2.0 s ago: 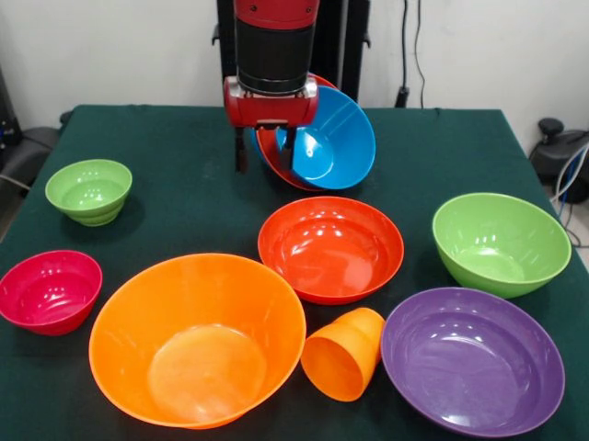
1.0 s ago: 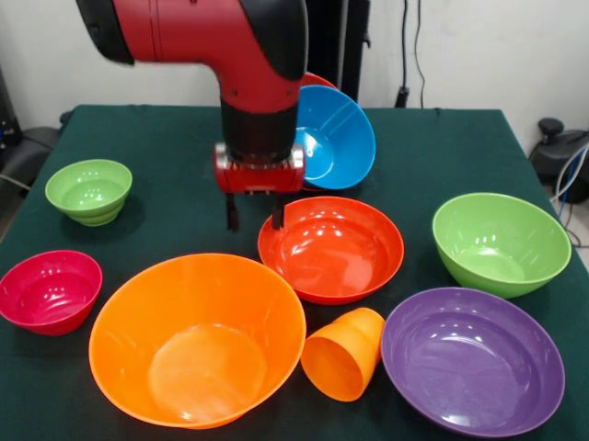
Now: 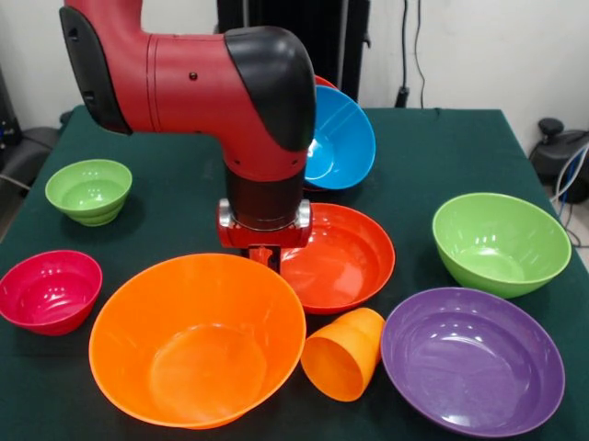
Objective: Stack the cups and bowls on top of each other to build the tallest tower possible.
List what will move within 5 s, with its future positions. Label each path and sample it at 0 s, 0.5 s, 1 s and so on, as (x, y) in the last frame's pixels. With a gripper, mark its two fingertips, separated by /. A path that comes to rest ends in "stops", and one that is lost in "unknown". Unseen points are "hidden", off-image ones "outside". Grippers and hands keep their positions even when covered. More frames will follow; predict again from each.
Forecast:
shallow red bowl: (321, 258) (316, 249) (300, 217) (297, 207) (313, 198) (320, 178) (317, 139) (303, 102) (294, 80) (300, 73) (304, 81)
small blue bowl: (326, 138) (326, 138) (326, 138) (327, 135) (330, 126) (335, 117) (341, 107) (354, 103) (366, 99) (375, 96) (379, 90)
red bowl: (306, 131) (306, 131) (306, 131) (308, 129) (313, 121) (319, 114) (325, 107) (338, 102) (349, 96) (358, 92) (362, 88)
large blue bowl: (297, 123) (297, 123) (297, 123) (298, 121) (301, 116) (306, 110) (311, 104) (325, 97) (336, 91) (344, 87) (346, 85)
red two-finger gripper: (250, 278)/(274, 277) (246, 265)/(268, 264) (230, 213)/(249, 214) (229, 192)/(247, 193) (246, 184)/(263, 186) (255, 162)/(271, 164) (254, 120)/(270, 122) (243, 86)/(258, 88) (235, 71)/(248, 73) (241, 70)/(254, 71) (246, 70)/(259, 71)

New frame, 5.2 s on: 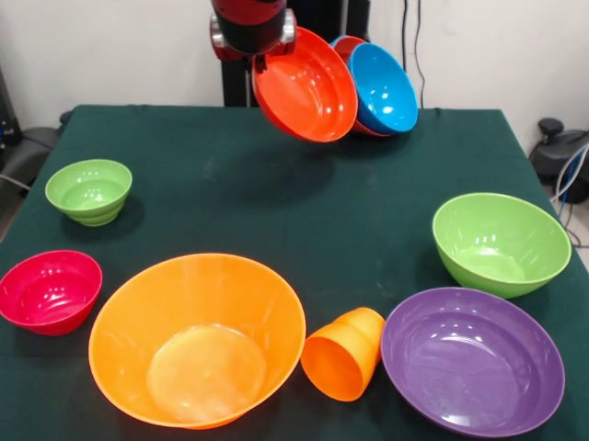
shallow red bowl: (305, 84) (303, 83) (308, 87) (354, 89) (423, 77) (439, 48) (417, 39) (419, 57) (430, 70) (403, 69) (389, 59)
small blue bowl: (380, 88) (379, 89) (378, 90) (378, 90) (377, 90) (377, 90) (377, 90) (377, 90) (378, 89) (377, 81) (367, 73)
large blue bowl: (346, 85) (345, 85) (344, 85) (344, 85) (344, 85) (344, 85) (344, 85) (344, 85) (344, 85) (342, 85) (334, 87)
red two-finger gripper: (248, 71)/(260, 72) (245, 70)/(258, 71) (251, 74)/(263, 75) (295, 74)/(309, 74) (364, 60)/(379, 58) (385, 29)/(401, 26) (369, 18)/(384, 15) (372, 38)/(388, 34) (382, 56)/(398, 47) (358, 53)/(374, 48) (340, 47)/(362, 49)

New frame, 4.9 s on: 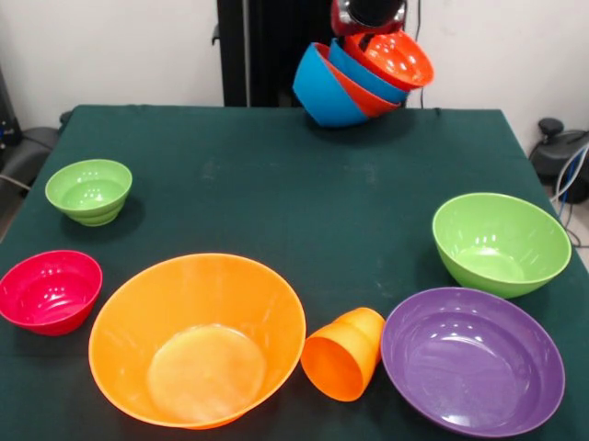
shallow red bowl: (390, 60) (384, 58) (384, 60) (378, 72) (363, 81) (329, 94) (292, 116) (274, 124) (273, 127) (302, 147) (307, 148)
small blue bowl: (368, 74) (364, 71) (364, 72) (346, 81) (335, 89) (296, 96) (248, 107) (221, 108) (213, 109) (222, 115) (187, 97)
red bowl: (355, 82) (352, 81) (352, 82) (336, 90) (322, 93) (283, 100) (234, 110) (204, 107) (199, 108) (209, 110) (184, 104)
large blue bowl: (334, 86) (332, 87) (331, 87) (312, 92) (301, 98) (264, 109) (214, 122) (182, 129) (180, 125) (172, 126) (153, 118)
red two-finger gripper: (341, 48)/(362, 49) (333, 46)/(364, 51) (333, 46)/(364, 51) (331, 51)/(350, 49) (317, 62)/(334, 58) (285, 77)/(301, 74) (249, 97)/(264, 96) (230, 110)/(246, 110) (223, 118)/(244, 117) (219, 146)/(249, 140) (235, 152)/(267, 144)

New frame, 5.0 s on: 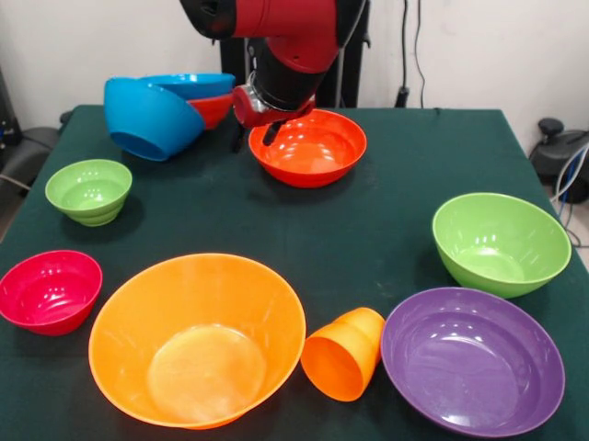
shallow red bowl: (307, 148) (307, 148) (307, 148) (307, 148) (307, 148) (302, 142) (302, 142) (302, 143) (303, 143) (280, 139) (258, 133)
red bowl: (184, 104) (187, 110) (192, 112) (196, 113) stops
large blue bowl: (153, 118) (145, 118) (142, 118) (140, 117) stops
red two-finger gripper: (235, 152)/(267, 144) (245, 136)/(278, 129) (248, 127)/(281, 120) (238, 144)/(271, 136) (231, 167)/(263, 158) (241, 167)/(261, 160) (241, 167)/(261, 160) (243, 166)/(262, 159) (242, 155)/(260, 149) (219, 133)/(234, 127) (196, 121)/(211, 119)

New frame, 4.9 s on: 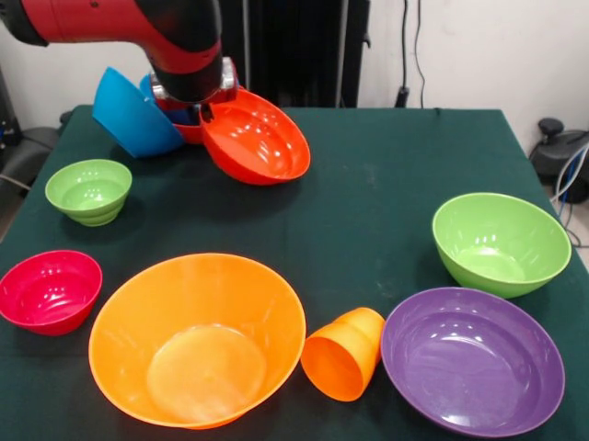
shallow red bowl: (255, 135) (269, 123) (275, 115) (254, 98) (241, 87) (217, 52) (196, 37) (184, 43) (183, 67) (185, 81) (185, 81)
red two-finger gripper: (193, 124)/(208, 121) (205, 110)/(221, 109) (210, 103)/(228, 102) (187, 92)/(208, 89) (175, 87)/(197, 83) (152, 53)/(174, 50) (135, 38)/(154, 33) (125, 44)/(142, 35) (121, 52)/(144, 34) (121, 55)/(148, 33) (121, 55)/(149, 33)

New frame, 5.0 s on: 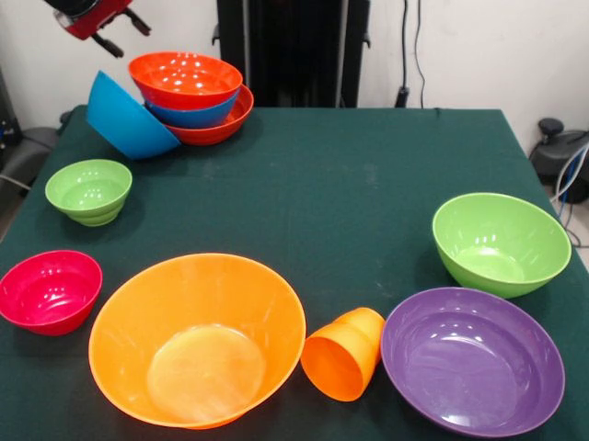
red two-finger gripper: (121, 55)/(149, 33) (123, 56)/(151, 34) (137, 73)/(166, 50) (149, 146)/(184, 120) (159, 180)/(197, 157) (186, 189)/(230, 171) (220, 227)/(267, 213) (233, 247)/(281, 235) (220, 255)/(268, 245) (199, 260)/(248, 252) (187, 262)/(236, 255)

